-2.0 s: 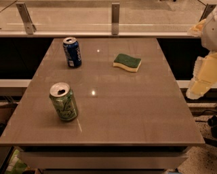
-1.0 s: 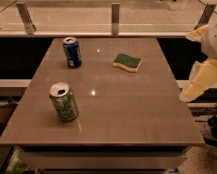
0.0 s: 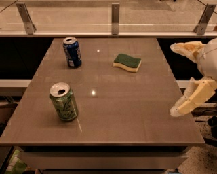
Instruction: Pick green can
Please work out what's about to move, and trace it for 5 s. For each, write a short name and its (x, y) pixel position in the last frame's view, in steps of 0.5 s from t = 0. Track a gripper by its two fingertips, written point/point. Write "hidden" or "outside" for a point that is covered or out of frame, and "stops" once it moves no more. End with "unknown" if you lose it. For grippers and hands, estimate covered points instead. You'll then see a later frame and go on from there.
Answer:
white gripper with yellow fingers: (171, 47)/(172, 113) (163, 51)/(164, 118) (156, 54)/(155, 120) (146, 55)/(143, 119) (139, 56)/(134, 116) (137, 58)/(131, 115) (136, 59)/(128, 114) (129, 66)/(121, 120) (120, 73)/(112, 127) (114, 76)/(104, 130) (109, 77)/(96, 130)

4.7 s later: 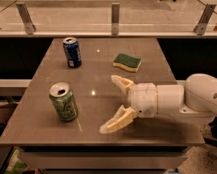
white gripper with yellow fingers: (112, 77)/(101, 130) (107, 77)/(94, 130) (102, 75)/(87, 128) (96, 73)/(81, 125) (90, 72)/(73, 124) (84, 74)/(65, 123) (78, 77)/(60, 121) (71, 82)/(57, 115) (66, 85)/(56, 108) (66, 86)/(56, 107) (65, 87)/(55, 105)

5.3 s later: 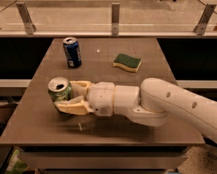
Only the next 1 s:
green soda can: (62, 97) (62, 87) (62, 75)
white gripper with yellow fingers: (65, 85)/(55, 104) (65, 76)/(56, 95) (66, 63)/(56, 83)

